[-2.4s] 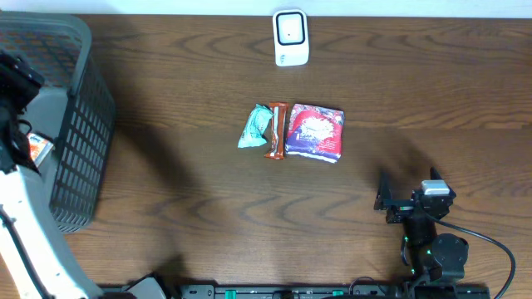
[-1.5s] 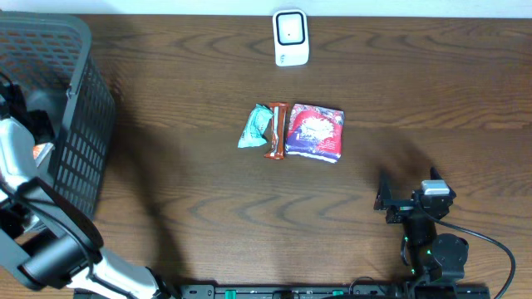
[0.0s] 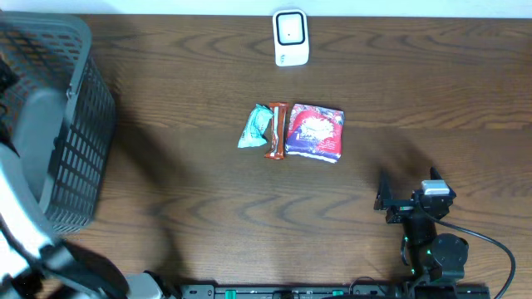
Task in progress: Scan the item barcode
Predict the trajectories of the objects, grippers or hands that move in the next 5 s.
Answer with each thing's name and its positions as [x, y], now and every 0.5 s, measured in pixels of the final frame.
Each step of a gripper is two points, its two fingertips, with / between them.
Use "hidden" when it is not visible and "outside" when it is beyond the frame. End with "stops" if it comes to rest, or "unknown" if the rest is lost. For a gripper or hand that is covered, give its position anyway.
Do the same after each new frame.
small orange and white packet: hidden hidden [205, 54] hidden [272, 128] stops
robot's left gripper: outside [93, 5]/[97, 5] [225, 65]/[229, 65] [265, 100]/[268, 100] [257, 105]/[284, 99] [222, 98]/[259, 90] [165, 136]/[203, 120] [149, 148]/[190, 131] stops
robot's right gripper: [382, 172]/[429, 169] [382, 172]/[429, 169] [382, 172]/[429, 169] [382, 172]/[429, 169] [382, 172]/[429, 169] [382, 172]/[429, 169] [382, 171]/[429, 169] [382, 171]/[429, 169] [382, 171]/[429, 169] [375, 172]/[419, 168] [367, 189]/[392, 162]

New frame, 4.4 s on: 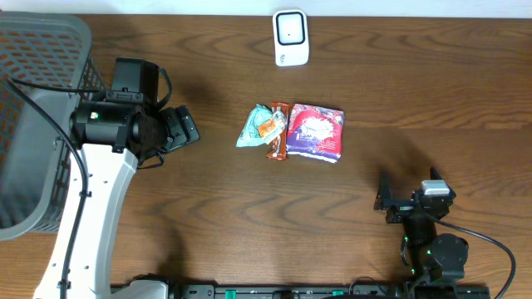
purple and red pack: [315, 133] [315, 133] [315, 133] [315, 133] [315, 133] [315, 133] [315, 133] [315, 133] [313, 133] [323, 132] [367, 125]
robot's right gripper: [382, 171]/[428, 169] [360, 183]/[384, 165] [386, 172]/[424, 147] [363, 132]/[404, 124] [330, 124]/[365, 122] [326, 124]/[360, 126] [333, 123]/[370, 124] [328, 125]/[361, 129] [318, 138]/[340, 142] [332, 141]/[333, 142] [382, 123]/[382, 123]

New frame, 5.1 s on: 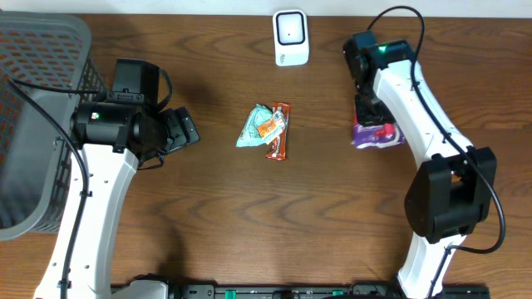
purple and red pack: [377, 123] [396, 109] [370, 120] [352, 128] [338, 135] [336, 136] [334, 133] [331, 126] [329, 119] [332, 113] [359, 136]
robot's right gripper: [392, 120]/[392, 120] [406, 112]/[407, 112] [368, 124]/[378, 122] [311, 122]/[334, 116] [322, 108]/[359, 106] [315, 121]/[339, 117] [310, 142]/[332, 132] [330, 141]/[330, 141] [320, 129]/[321, 129] [334, 105]/[335, 105] [370, 141]/[374, 145]

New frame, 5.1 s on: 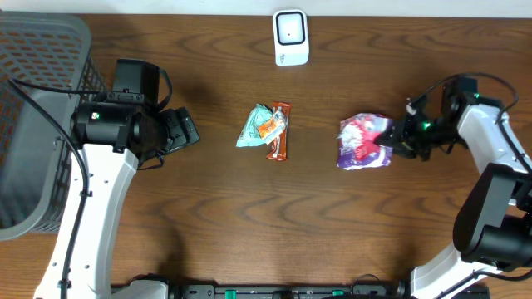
purple and red pack: [365, 142] [383, 148] [387, 149] [368, 134] [348, 69] [312, 30] [316, 19] [387, 36] [465, 69] [471, 86] [471, 86]
robot's right gripper: [378, 142]/[384, 147] [390, 137]/[416, 150] [388, 146]/[419, 159] [375, 139]/[375, 139] [348, 67]/[348, 67] [321, 22]/[321, 22] [309, 15]/[309, 15] [365, 35]/[365, 35] [483, 63]/[489, 79] [467, 45]/[484, 72] [367, 63]/[392, 75]

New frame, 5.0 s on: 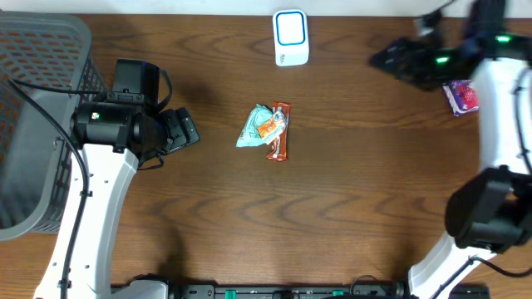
red-brown snack bar: [278, 130] [278, 130] [278, 130] [278, 130] [278, 130] [278, 130] [278, 130] [278, 130] [282, 130] [291, 129] [298, 129]
robot's right gripper: [367, 63]/[392, 75] [296, 102]/[327, 103] [266, 125]/[288, 128] [258, 126]/[279, 128] [250, 129]/[272, 129] [262, 121]/[288, 122] [269, 123]/[291, 121] [272, 142]/[292, 139] [276, 151]/[294, 147] [287, 156]/[304, 153] [320, 149]/[338, 147]

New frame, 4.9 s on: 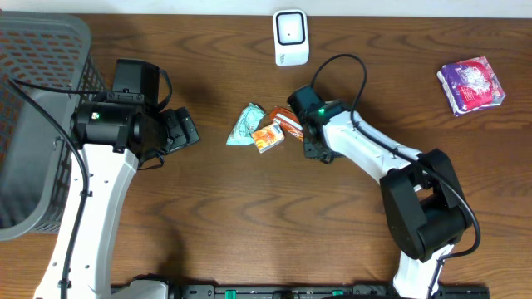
red-brown snack bar: [298, 129] [298, 129] [298, 129] [314, 142] [322, 153] [323, 155] [323, 155] [324, 156] [325, 156] [325, 156] [320, 154]
robot's right gripper: [322, 150]/[338, 148] [298, 120]/[322, 114] [288, 130]/[312, 119] [309, 151]/[323, 146] [317, 159]/[337, 155] [311, 141]/[329, 139] [307, 150]/[324, 145] [310, 154]/[326, 149] [314, 152]/[330, 147] [317, 149]/[328, 146] [320, 146]/[320, 146]

